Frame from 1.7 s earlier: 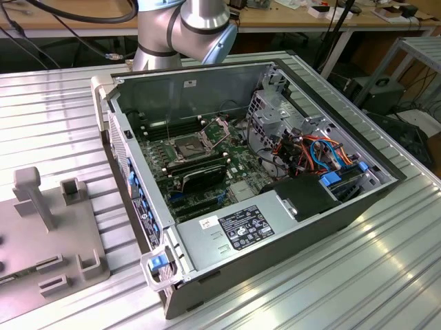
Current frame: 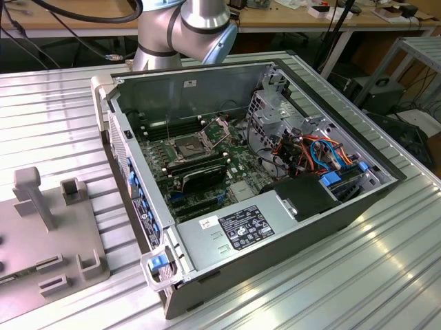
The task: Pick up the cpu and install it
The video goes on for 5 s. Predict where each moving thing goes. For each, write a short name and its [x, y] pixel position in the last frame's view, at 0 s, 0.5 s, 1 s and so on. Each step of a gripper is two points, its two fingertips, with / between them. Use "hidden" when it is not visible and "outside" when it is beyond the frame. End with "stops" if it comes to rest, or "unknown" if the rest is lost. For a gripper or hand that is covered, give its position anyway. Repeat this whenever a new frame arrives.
gripper: outside outside outside outside outside outside outside outside outside outside [0, 180]/outside

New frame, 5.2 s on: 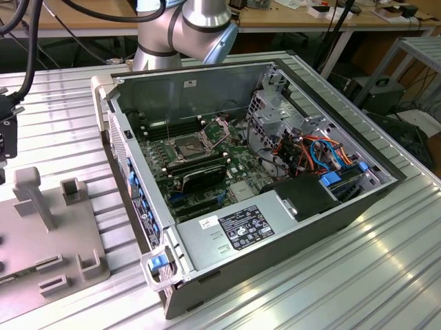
silver square CPU chip: hidden [0, 181] [0, 181] [0, 180] [0, 179] [0, 179] [0, 178] [2, 177] [3, 177] [7, 176] [10, 175]
gripper: [2, 179]/outside [7, 178]/outside [10, 177]/outside [14, 176]/outside [18, 176]/outside [21, 175]/outside [24, 174]/outside [27, 174]/outside [30, 173]/outside [33, 172]/outside [36, 172]/outside

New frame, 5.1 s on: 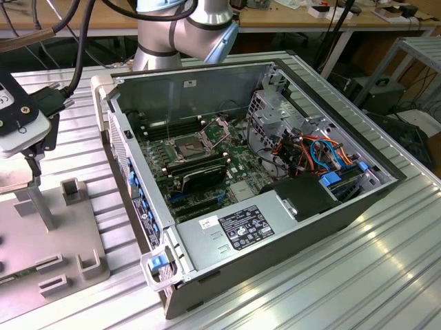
silver square CPU chip: [11, 175] [14, 175] [17, 174] [20, 173] [23, 173] [26, 172] [29, 172] [32, 171] [35, 170] [38, 170] [40, 169]
gripper: [36, 171]/outside [39, 171]/outside [42, 170]/[0, 179] [44, 170]/[3, 179] [47, 169]/[6, 178] [50, 168]/[9, 178] [52, 168]/[12, 177] [55, 167]/[15, 176] [58, 167]/[18, 176] [61, 166]/[21, 175] [63, 165]/[24, 174]

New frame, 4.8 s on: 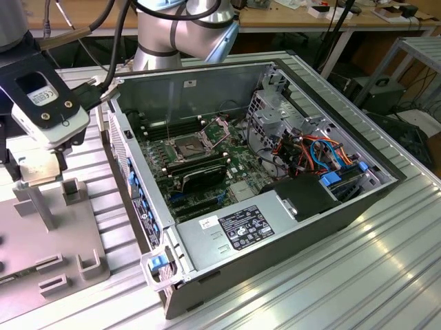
silver square CPU chip: [39, 169] [41, 169] [44, 168] [48, 168] [50, 167] [52, 167] [55, 166] [57, 166] [59, 165] [61, 165] [63, 165]
gripper: [62, 166]/[23, 174] [65, 165]/[25, 174] [67, 165]/[28, 173] [69, 164]/[30, 173] [71, 164]/[33, 172] [74, 163]/[35, 172] [76, 162]/[38, 171] [78, 162]/[41, 170] [81, 161]/[43, 170] [83, 161]/[46, 169] [85, 161]/[48, 169]

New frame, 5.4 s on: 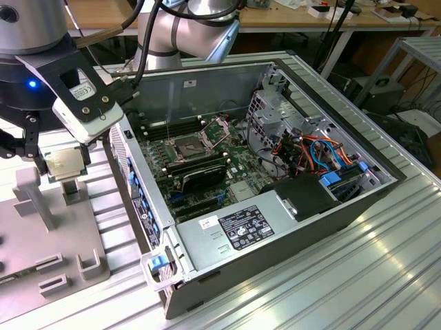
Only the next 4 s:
silver square CPU chip: [65, 164] [67, 163] [69, 163] [71, 163] [74, 162] [77, 161] [79, 161] [96, 157] [95, 157]
gripper: [86, 160]/[49, 169] [87, 160]/[50, 168] [89, 159]/[53, 168] [92, 159]/[55, 167] [94, 158]/[58, 167] [96, 158]/[61, 166] [99, 157]/[63, 165] [114, 154]/[80, 162] [114, 153]/[80, 161]

